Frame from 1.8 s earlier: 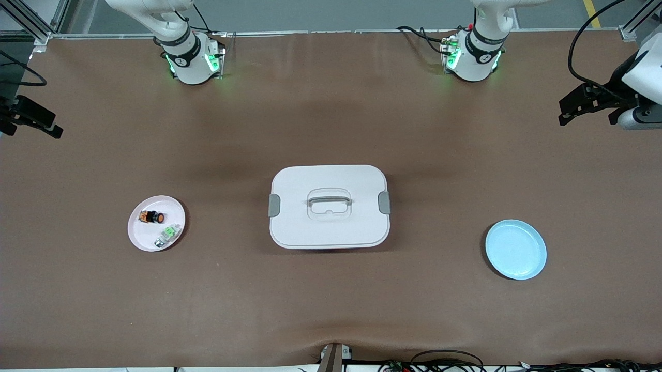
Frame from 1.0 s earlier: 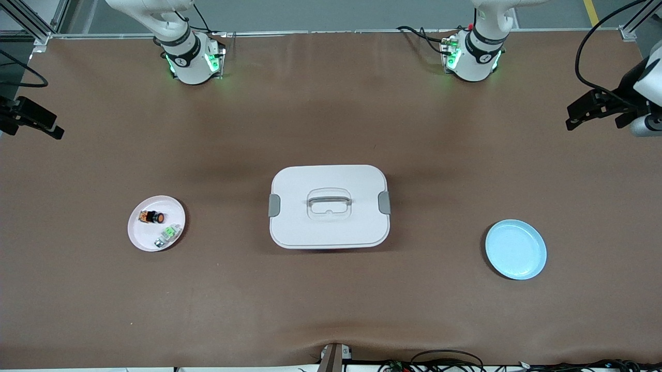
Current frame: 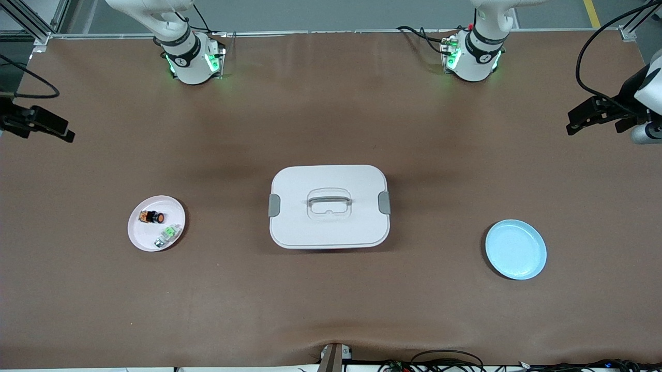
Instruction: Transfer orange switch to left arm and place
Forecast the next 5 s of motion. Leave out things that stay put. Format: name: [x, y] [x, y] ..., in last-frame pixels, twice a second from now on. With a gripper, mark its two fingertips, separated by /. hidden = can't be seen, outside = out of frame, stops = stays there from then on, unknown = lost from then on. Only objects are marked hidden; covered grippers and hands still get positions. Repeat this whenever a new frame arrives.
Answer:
robot's left gripper: [570, 132]/[614, 130] [567, 137]/[610, 135] [563, 139]/[606, 137] [561, 140]/[604, 138] [557, 140]/[600, 139] [557, 140]/[599, 139] [555, 140]/[598, 140] stops
robot's right gripper: [31, 134]/[71, 138] [59, 158]/[97, 161] [72, 175]/[108, 179] [85, 192]/[118, 197] [99, 203]/[130, 207] [108, 210]/[138, 214] [118, 218]/[145, 222] [129, 220]/[155, 223] [133, 218]/[159, 221] [136, 216]/[161, 218] [137, 213]/[162, 215]

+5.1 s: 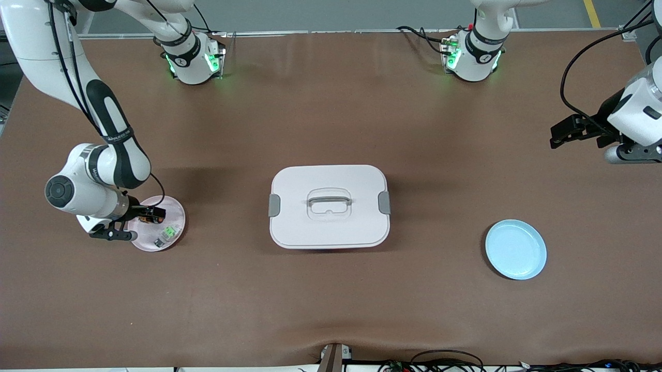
orange and black switch: [151, 217] [151, 217] [151, 217] [158, 212] [180, 201] [228, 183] [274, 165] [311, 164] [344, 164] [366, 159] [379, 153]
robot's left gripper: [553, 145]/[596, 144] [553, 145]/[596, 144] [554, 145]/[596, 144] [554, 145]/[597, 144] [555, 145]/[598, 144] [556, 144]/[599, 145] [547, 141]/[587, 147] [514, 143]/[545, 152] [488, 144]/[514, 159] [449, 152]/[472, 169] [428, 146]/[446, 161]
robot's right gripper: [137, 213]/[162, 215] [138, 214]/[162, 215] [142, 214]/[161, 215] [145, 208]/[163, 212] [172, 191]/[188, 202] [231, 171]/[246, 187] [274, 154]/[286, 174] [313, 152]/[321, 177] [351, 158]/[356, 184] [372, 153]/[374, 180] [386, 146]/[387, 174]

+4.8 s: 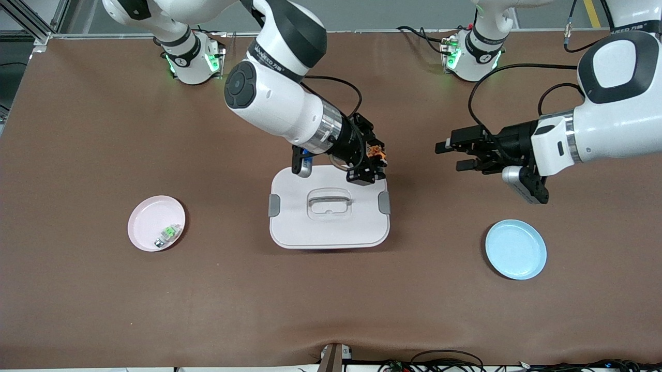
orange and black switch: [375, 154] [382, 151] [388, 148] [392, 146] [392, 146] [392, 146] [393, 147] [395, 152] [403, 164] [427, 182] [460, 200]
robot's left gripper: [437, 149]/[456, 165] [421, 143]/[436, 158] [411, 147]/[425, 161] [401, 152]/[414, 165] [392, 149]/[404, 161] [389, 151]/[396, 157] [389, 152]/[396, 158] [389, 153]/[396, 159] [399, 161]/[407, 167] [424, 176]/[433, 181] [459, 194]/[468, 199]
robot's right gripper: [381, 148]/[382, 176] [390, 146]/[389, 174] [396, 142]/[395, 171] [399, 141]/[398, 170] [400, 141]/[398, 170] [401, 143]/[399, 172] [401, 143]/[399, 172] [401, 139]/[398, 178] [395, 144]/[394, 183] [351, 149]/[364, 184] [260, 160]/[291, 174]

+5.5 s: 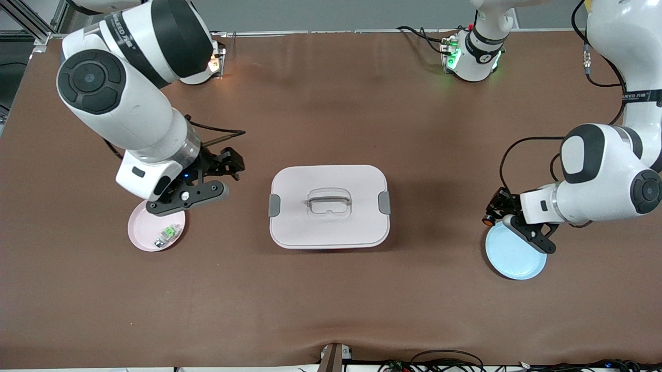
orange and black switch: [490, 217] [510, 226] [514, 235] [516, 242] stops
robot's left gripper: [488, 208]/[497, 214] [510, 218]/[517, 227] [514, 229]/[519, 239] [518, 236]/[522, 246] [523, 238]/[525, 248] [520, 238]/[522, 248] [518, 233]/[523, 254] [523, 230]/[534, 258] [547, 219]/[569, 246] [561, 205]/[595, 225] [568, 186]/[607, 198]
robot's right gripper: [196, 187]/[237, 176] [132, 204]/[176, 192] [69, 202]/[114, 197] [29, 202]/[74, 201] [29, 192]/[73, 192] [25, 188]/[68, 192] [36, 171]/[74, 177] [41, 162]/[79, 167] [45, 159]/[85, 164] [47, 157]/[87, 161] [54, 157]/[94, 161]

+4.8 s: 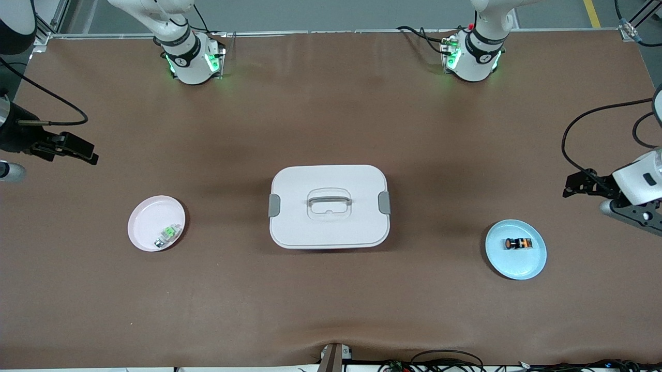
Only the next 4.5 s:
robot's left gripper: [566, 194]/[603, 209] [570, 173]/[612, 179] [561, 161]/[603, 162] [569, 158]/[613, 161] [554, 134]/[599, 132] [548, 116]/[592, 114] [558, 114]/[603, 112] [558, 117]/[603, 117] [555, 119]/[598, 120] unknown

